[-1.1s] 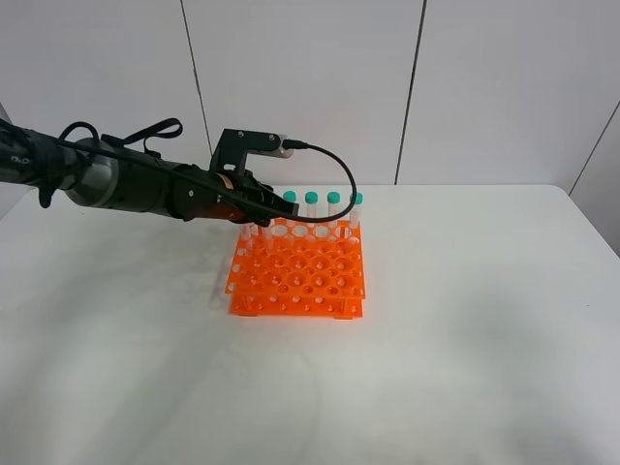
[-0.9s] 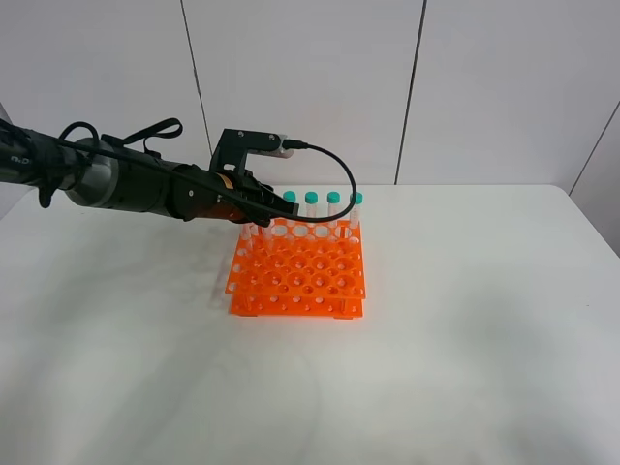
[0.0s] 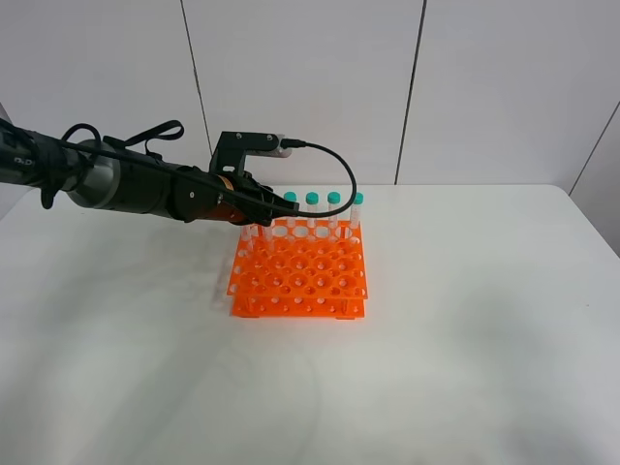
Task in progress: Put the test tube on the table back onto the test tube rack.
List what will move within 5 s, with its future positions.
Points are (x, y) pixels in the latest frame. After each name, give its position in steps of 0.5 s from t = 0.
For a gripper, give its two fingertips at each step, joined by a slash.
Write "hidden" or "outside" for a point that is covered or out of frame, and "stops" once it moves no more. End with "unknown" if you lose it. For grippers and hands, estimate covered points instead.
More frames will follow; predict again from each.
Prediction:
black robot gripper: (271, 219)/(276, 206) (271, 219)/(276, 206) (273, 225)/(277, 211) (273, 226)/(278, 209) (275, 222)/(280, 202) (275, 213)/(281, 191) (266, 191)/(273, 167) (230, 178)/(238, 156) (185, 195)/(193, 175) (151, 212)/(156, 191) (154, 210)/(153, 188)

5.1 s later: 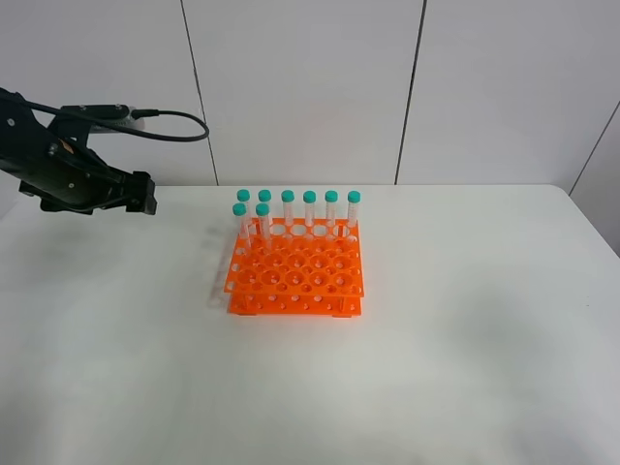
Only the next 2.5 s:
black robot gripper: (154, 209)/(152, 186) (114, 161)/(104, 132) outside outside outside outside

